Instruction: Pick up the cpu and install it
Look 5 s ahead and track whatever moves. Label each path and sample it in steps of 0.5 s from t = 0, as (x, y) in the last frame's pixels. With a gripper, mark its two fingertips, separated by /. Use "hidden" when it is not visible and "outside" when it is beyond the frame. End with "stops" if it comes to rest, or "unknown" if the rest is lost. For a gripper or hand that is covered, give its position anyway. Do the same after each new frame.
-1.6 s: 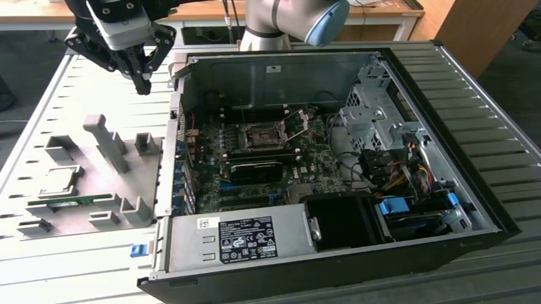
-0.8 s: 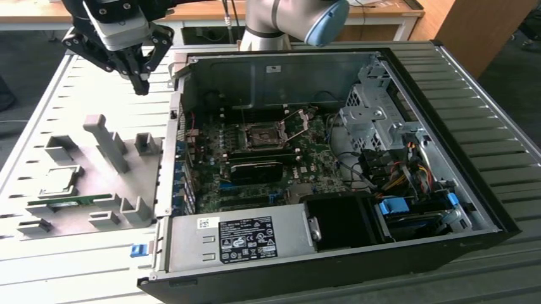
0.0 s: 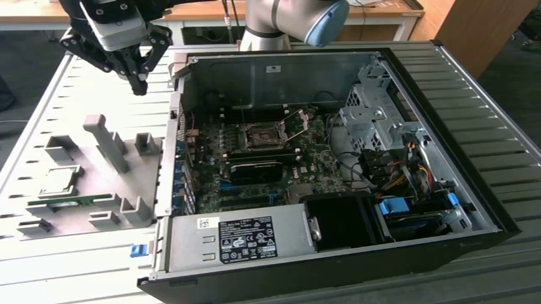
gripper: (145, 102)/(145, 102) (144, 102)/(143, 102) (143, 103)/(142, 103) (142, 103)/(141, 103) (140, 103)/(140, 103) (138, 103)/(138, 103) (135, 104)/(134, 104) (131, 104)/(130, 104) (128, 105)/(127, 105) (125, 105)/(125, 105) (123, 106)/(123, 106)

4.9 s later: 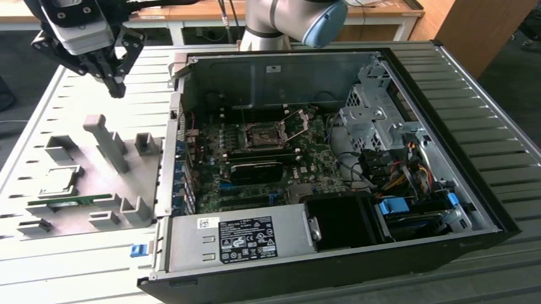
gripper: (124, 106)/(123, 106) (121, 106)/(121, 106) (119, 107)/(119, 107) (118, 107)/(117, 107) (116, 107)/(116, 107) (115, 108)/(115, 108) (114, 108)/(113, 108) (112, 108)/(112, 108) (111, 109)/(110, 109) stops

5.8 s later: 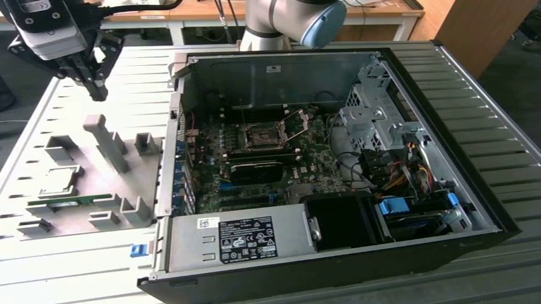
gripper: (106, 110)/(105, 110) (103, 110)/(103, 110) (100, 111)/(99, 111) (97, 111)/(96, 111) (93, 112)/(93, 112) (90, 113)/(89, 113) (86, 114)/(86, 114) (83, 114)/(82, 114) (78, 115)/(78, 115) (72, 116)/(72, 116) (63, 117)/(63, 117)

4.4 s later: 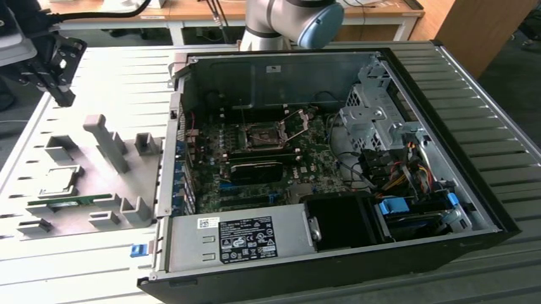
gripper: (74, 116)/(74, 116) (65, 117)/(65, 117) (55, 119)/(55, 119) (44, 122)/(43, 122) (33, 124)/(32, 124) (24, 126)/(23, 126) (19, 127)/(18, 127) stops

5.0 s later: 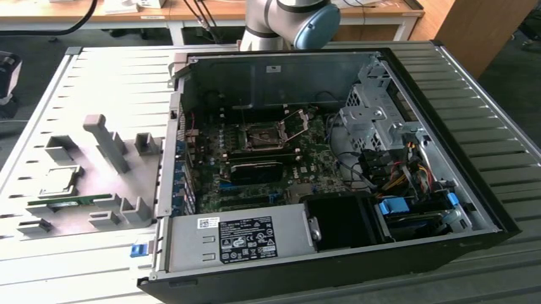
gripper: (18, 130)/(17, 130) (19, 131)/(18, 131) (19, 132)/(19, 132) (20, 132)/(20, 132) (21, 133)/(21, 133) (22, 134)/(21, 134) (23, 135)/(22, 135) (23, 136)/(23, 136) (25, 137)/(24, 137) (25, 141)/(25, 141) (27, 144)/(26, 144)

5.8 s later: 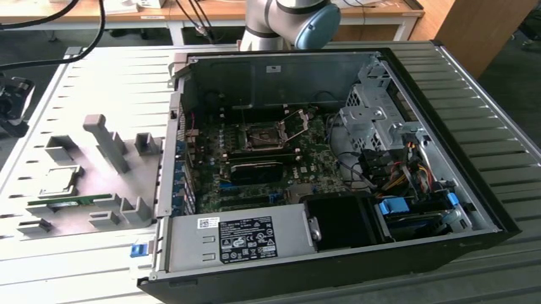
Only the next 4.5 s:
gripper: (29, 147)/(28, 147) (30, 149)/(30, 149) (31, 150)/(31, 150) (33, 151)/(32, 151) (39, 153)/(28, 154) (46, 155)/(23, 156) (53, 157)/(17, 159) (56, 159)/(17, 161) stops

